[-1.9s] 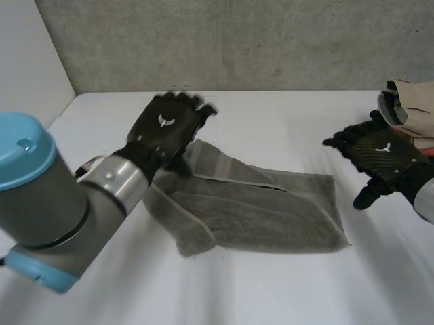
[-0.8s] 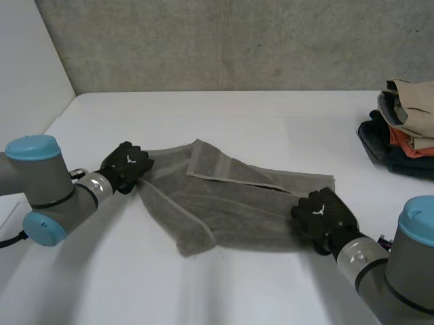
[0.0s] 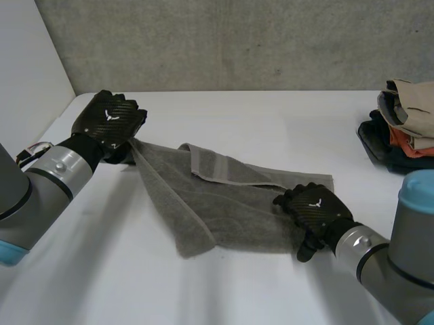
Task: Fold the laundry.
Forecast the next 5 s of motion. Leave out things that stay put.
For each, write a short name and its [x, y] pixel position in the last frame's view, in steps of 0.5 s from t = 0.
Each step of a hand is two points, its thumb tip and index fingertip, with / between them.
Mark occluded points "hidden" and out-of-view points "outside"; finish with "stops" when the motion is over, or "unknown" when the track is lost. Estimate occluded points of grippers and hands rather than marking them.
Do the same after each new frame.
grey towel: [227, 198] [220, 187] [203, 173] [201, 175] [181, 152] [217, 191] [225, 207] [211, 144] [210, 99] [215, 166] [221, 170]
left black robot hand: [129, 149]/[142, 122] [128, 142]/[141, 116] [133, 148]/[142, 128] [130, 138]/[138, 117] [102, 95]/[106, 74] [119, 152]/[125, 133] [125, 176]/[131, 158] [91, 90]/[97, 68] [85, 82]/[89, 61] [93, 199]/[105, 176] [99, 148]/[111, 125]
right black robot hand: [302, 258]/[275, 201] [317, 198]/[304, 169] [262, 130]/[248, 106] [285, 203]/[266, 167] [309, 154]/[296, 131] [313, 161]/[303, 147] [312, 187]/[285, 162] [330, 85]/[313, 57] [335, 67]/[324, 38] [344, 187]/[327, 166] [354, 143]/[343, 122]

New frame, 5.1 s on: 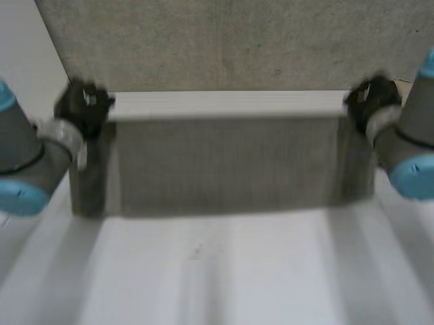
grey towel: [222, 166] [214, 79] [218, 179] [227, 193] [246, 192] [264, 191] [269, 191] [248, 193] [227, 197] [220, 201] [219, 202]
left black robot hand: [100, 129]/[111, 105] [80, 81]/[87, 60] [110, 211]/[124, 188] [115, 169]/[128, 143] [119, 175]/[133, 136] [122, 181]/[138, 130] [124, 181]/[139, 120] [127, 175]/[141, 111] [138, 177]/[154, 113] [148, 181]/[165, 117] [193, 195]/[205, 132]
right black robot hand: [356, 125]/[347, 104] [353, 68]/[345, 45] [341, 192]/[325, 171] [350, 173]/[337, 152] [380, 182]/[366, 159] [409, 192]/[395, 166] [365, 182]/[347, 152] [261, 180]/[233, 139] [228, 216]/[197, 173] [191, 227]/[165, 195] [237, 206]/[221, 154]

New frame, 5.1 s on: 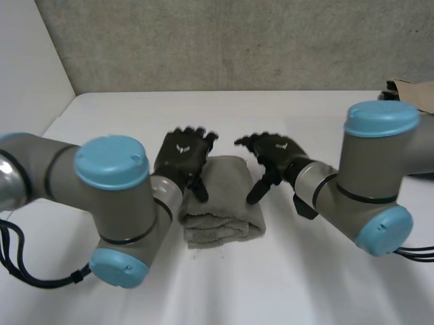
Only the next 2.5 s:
grey towel: [219, 202] [219, 202] [219, 202] [216, 196] [323, 93] [404, 18]
left black robot hand: [203, 198]/[214, 136] [186, 214]/[205, 152] [228, 187]/[273, 116] [224, 196]/[268, 124] [218, 176]/[261, 103] [214, 160]/[257, 86]
right black robot hand: [251, 200]/[237, 142] [269, 217]/[242, 163] [233, 237]/[213, 196] [230, 225]/[215, 191] outside outside

